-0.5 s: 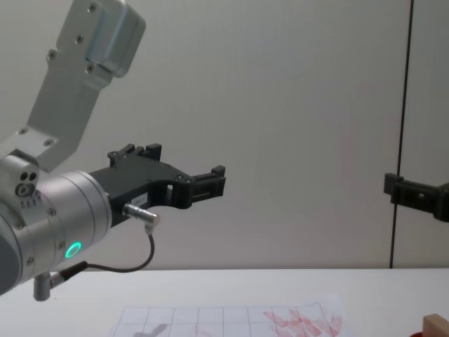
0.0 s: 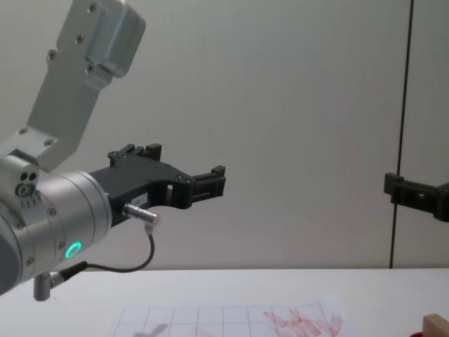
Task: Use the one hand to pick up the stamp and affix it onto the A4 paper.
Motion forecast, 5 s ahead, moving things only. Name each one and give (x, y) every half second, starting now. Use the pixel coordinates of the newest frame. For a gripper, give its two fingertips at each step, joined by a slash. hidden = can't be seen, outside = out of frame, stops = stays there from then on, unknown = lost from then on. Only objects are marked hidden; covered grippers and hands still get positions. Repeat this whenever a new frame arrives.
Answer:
wooden stamp: (438, 333) (438, 333) (438, 333) (438, 333) (438, 333) (437, 331) (434, 327) (432, 323) (395, 316) (335, 307) (305, 318)
robot's right gripper: (391, 174)/outside (390, 174)/outside (394, 193)/outside (413, 239)/outside (414, 284)/outside (424, 317)/outside (439, 323)/outside (439, 318)/outside (403, 289)/(417, 286) (334, 284)/(347, 280) (301, 306)/(314, 301)

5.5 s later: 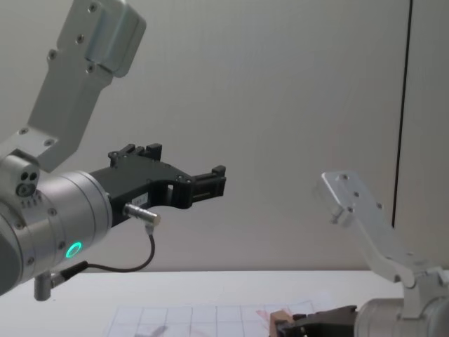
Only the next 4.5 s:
wooden stamp: (283, 333) (279, 334) (281, 326) (304, 274) (356, 278) (398, 306) (418, 321) (431, 330) stops
robot's right gripper: (282, 319)/(294, 315) (277, 330)/(290, 326) (277, 320)/(290, 317) (296, 258)/(309, 255) (350, 265)/(364, 263) (395, 297)/(410, 295) (418, 318)/(433, 315) (417, 320)/(448, 315) (399, 281)/outside (397, 222)/outside

